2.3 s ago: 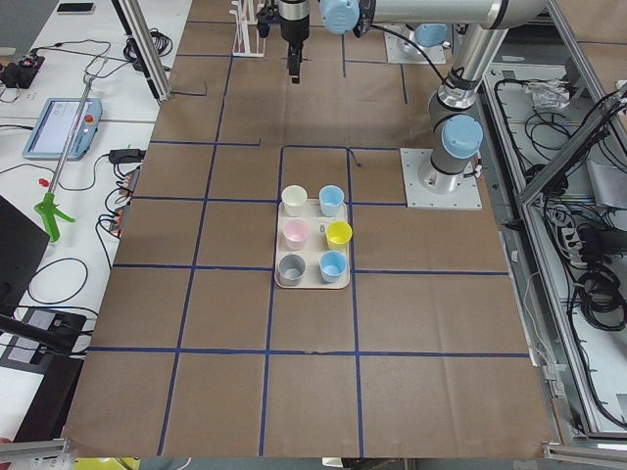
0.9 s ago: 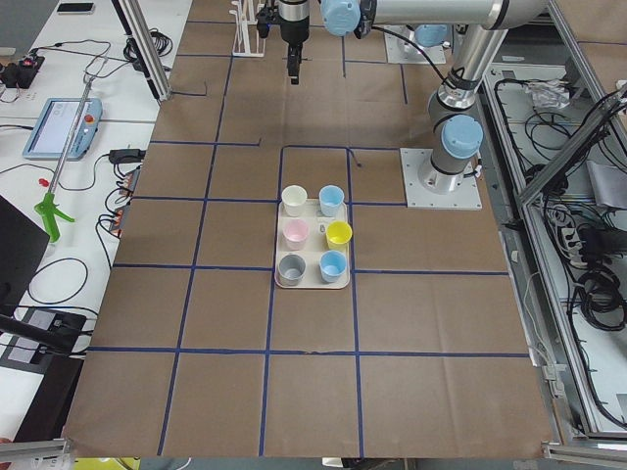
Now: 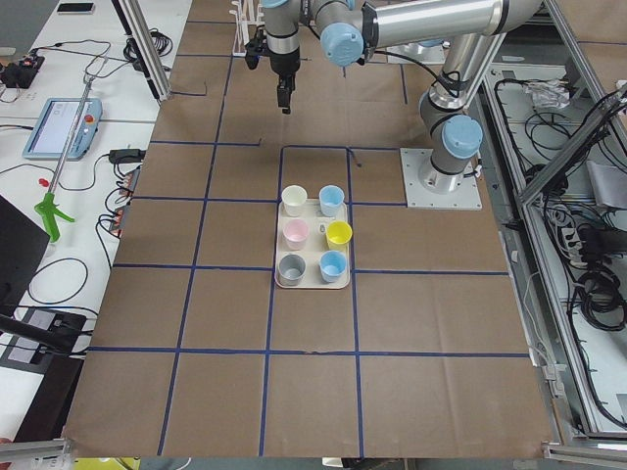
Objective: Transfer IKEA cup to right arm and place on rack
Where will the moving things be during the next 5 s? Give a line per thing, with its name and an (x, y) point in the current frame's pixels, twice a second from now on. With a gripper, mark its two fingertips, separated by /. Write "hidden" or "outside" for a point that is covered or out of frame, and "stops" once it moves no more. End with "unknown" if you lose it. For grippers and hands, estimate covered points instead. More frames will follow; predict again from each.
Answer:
cream white cup: (294, 201) (294, 201) (294, 201) (294, 201) (294, 201) (294, 201) (294, 200) (286, 184) (277, 167) (269, 150) (255, 134)
robot's left gripper: (288, 120)/(292, 98) (291, 156)/(294, 132) (293, 176)/(295, 153) (293, 193)/(295, 171) (294, 200)/(296, 177) (295, 201)/(297, 179) (296, 201)/(298, 190) (297, 197)/(297, 196) (283, 181)/(283, 180) (273, 144)/(273, 143) (256, 125)/(256, 124)
robot's right gripper: outside outside outside outside outside outside outside outside outside outside (279, 10)/(282, 7)

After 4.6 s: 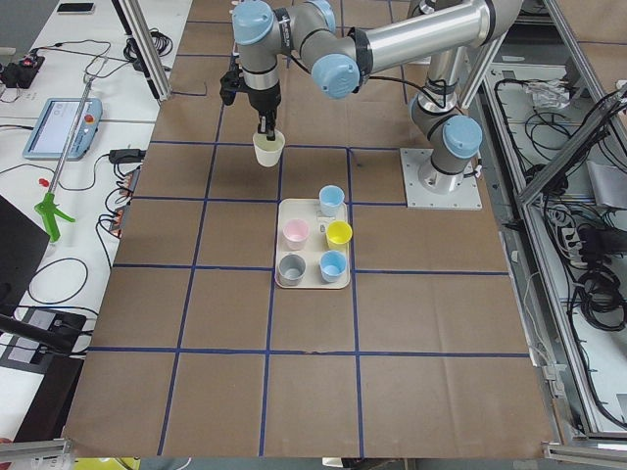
cream white cup: (268, 148) (253, 132) (238, 116) (237, 98) (241, 79) (246, 61) (249, 49) stops
robot's left gripper: (272, 140)/(272, 139) (253, 124)/(253, 123) (238, 110)/(239, 109) (241, 87)/(242, 86) (251, 62)/(252, 62) (258, 49)/(259, 48) (261, 41)/(261, 41) stops
robot's right gripper: outside (278, 11)/(282, 9) (274, 17)/(283, 26) (277, 6)/(287, 25) outside/(283, 18) outside/(282, 17) outside/(281, 17) (262, 2)/(272, 25) (253, 16)/(263, 39) (246, 22)/(257, 44) (241, 29)/(253, 50)

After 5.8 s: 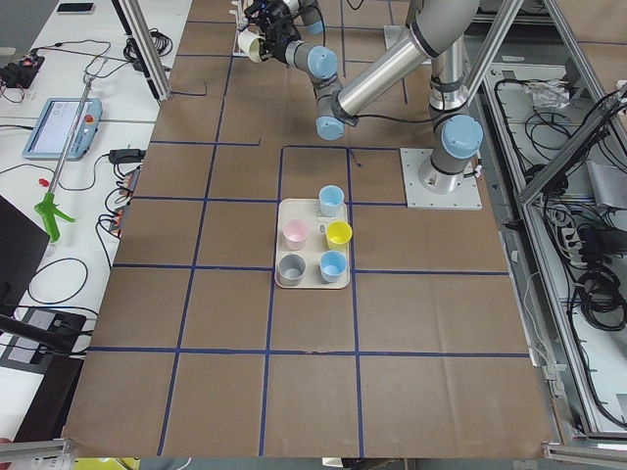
cream white cup: (251, 45) (251, 45) (251, 45) (251, 44) (251, 43) (251, 42) (244, 34) (236, 24) (231, 13) (227, 3) (226, 1)
robot's left gripper: (261, 41)/(261, 41) (261, 41)/(261, 40) (261, 41)/(261, 40) (260, 41)/(261, 40) (252, 47)/(262, 39) (246, 54)/(264, 39) (247, 77)/(263, 58) (243, 81)/(256, 58) (240, 84)/(247, 59) (262, 86)/(263, 64) (285, 84)/(284, 63)
robot's right gripper: (241, 33)/(252, 54) (241, 36)/(252, 57) (240, 37)/(251, 56) (239, 38)/(248, 54) (239, 38)/(248, 53) (239, 37)/(248, 53) (233, 29)/(241, 45) (225, 14)/(231, 28) (222, 6)/(224, 12) outside outside

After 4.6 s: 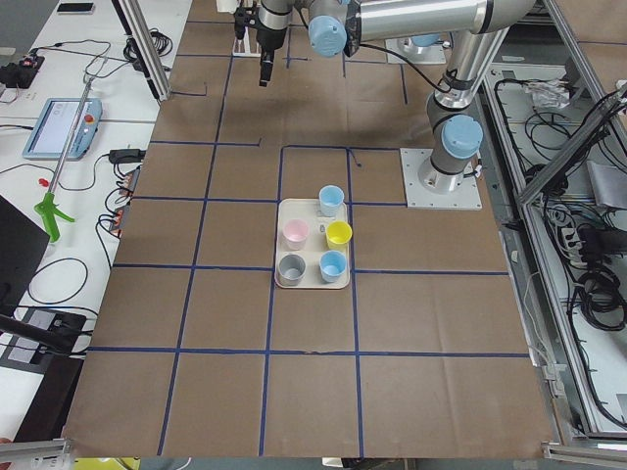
cream white cup: (226, 2) (225, 1) (225, 0) (226, 2) (229, 4) (231, 8) (232, 16) stops
robot's left gripper: (265, 86)/(266, 65) (285, 83)/(284, 63) (291, 84)/(290, 64) (293, 95)/(294, 75) (308, 132)/(308, 110) (327, 171)/(326, 146) (337, 180)/(336, 156) (337, 189)/(335, 166) (335, 198)/(333, 175) (333, 202)/(332, 179) (334, 200)/(333, 184)
robot's right gripper: outside outside outside outside outside (223, 4)/outside (225, 6)/(226, 0) (226, 4)/outside outside outside outside

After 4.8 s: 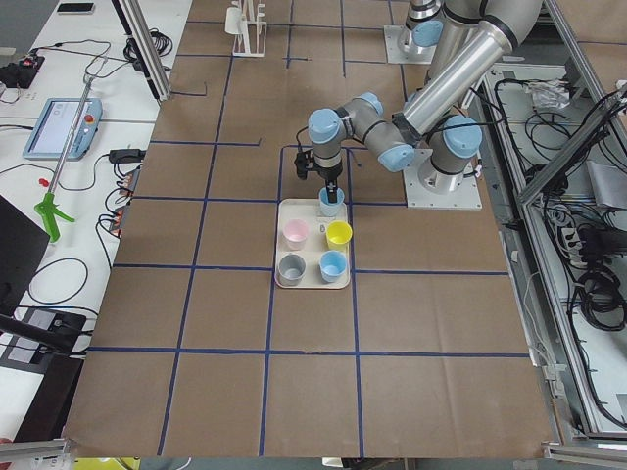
light blue cup: (331, 201) (326, 198) (321, 195) (290, 171) (257, 147) (224, 124) (208, 104) (221, 83) (235, 62) (239, 55) (240, 53)
robot's left gripper: (334, 202)/(332, 180) (333, 195)/(333, 190) (324, 188)/(324, 187) (298, 158)/(298, 157) (262, 137)/(262, 136) (230, 118)/(230, 117) (215, 98)/(216, 97) (223, 72)/(224, 71) (244, 60)/(245, 60) (253, 48)/(253, 48) (252, 47)/(253, 46)
robot's right gripper: outside outside outside (237, 8)/(242, 25) (244, 13)/(251, 33) (244, 11)/(253, 34) (244, 19)/(254, 41) (243, 24)/(254, 46) (242, 24)/(252, 45) (240, 21)/(251, 42) (239, 20)/(250, 41)

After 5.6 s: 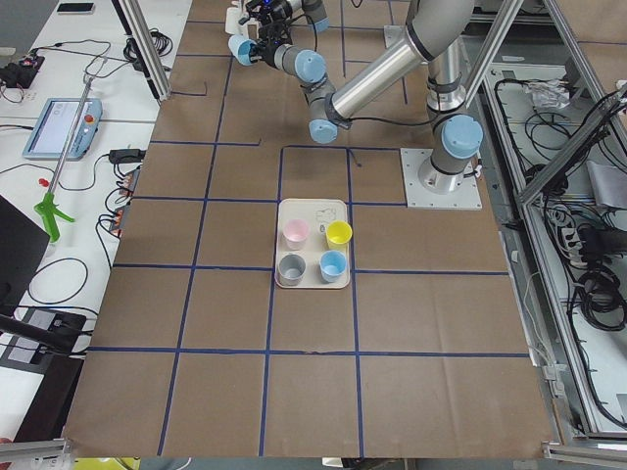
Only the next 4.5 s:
robot's left gripper: (252, 47)/(253, 46) (252, 46)/(253, 46) (252, 47)/(253, 46) (253, 47)/(254, 46) (253, 46)/(254, 46) (254, 46)/(254, 46) (253, 46)/(254, 45) (252, 45)/(254, 44) (245, 48)/(261, 41) (249, 65)/(267, 54)
robot's right gripper: (241, 26)/(252, 47) (241, 31)/(253, 53) (240, 34)/(253, 56) (237, 35)/(249, 57) (236, 38)/(249, 60) (236, 39)/(249, 60) (236, 41)/(245, 57) (235, 40)/(245, 57) (235, 40)/(244, 57) (231, 36)/(240, 53)

